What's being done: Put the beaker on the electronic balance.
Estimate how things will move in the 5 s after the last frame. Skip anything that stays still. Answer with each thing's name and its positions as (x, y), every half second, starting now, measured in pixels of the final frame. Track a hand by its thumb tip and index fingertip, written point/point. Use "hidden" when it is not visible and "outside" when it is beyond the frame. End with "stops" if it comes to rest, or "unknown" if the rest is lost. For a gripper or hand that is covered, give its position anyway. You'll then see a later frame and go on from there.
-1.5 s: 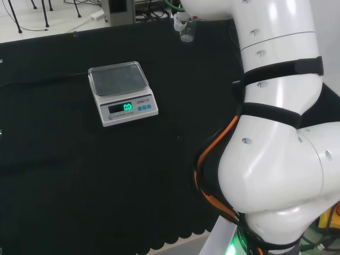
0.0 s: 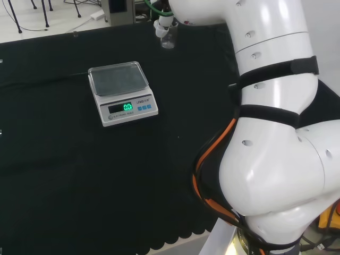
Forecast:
clear glass beaker: (169, 35) (152, 40) (133, 43) (125, 45) (127, 57) (131, 67) (130, 69) stops
white robot hand: (160, 34)/(158, 25) (143, 40)/(140, 31) (126, 43)/(121, 33) (118, 45)/(114, 36) (120, 57)/(116, 48) (124, 65)/(120, 57) (122, 67)/(119, 59) (120, 68)/(116, 59) (118, 72)/(116, 63) (117, 72)/(114, 63) (112, 61)/(96, 42)

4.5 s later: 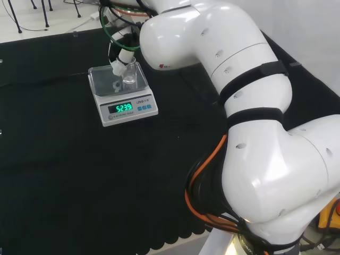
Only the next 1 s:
white robot hand: (117, 72)/(114, 63) (112, 61)/(96, 42) (117, 42)/(109, 30)

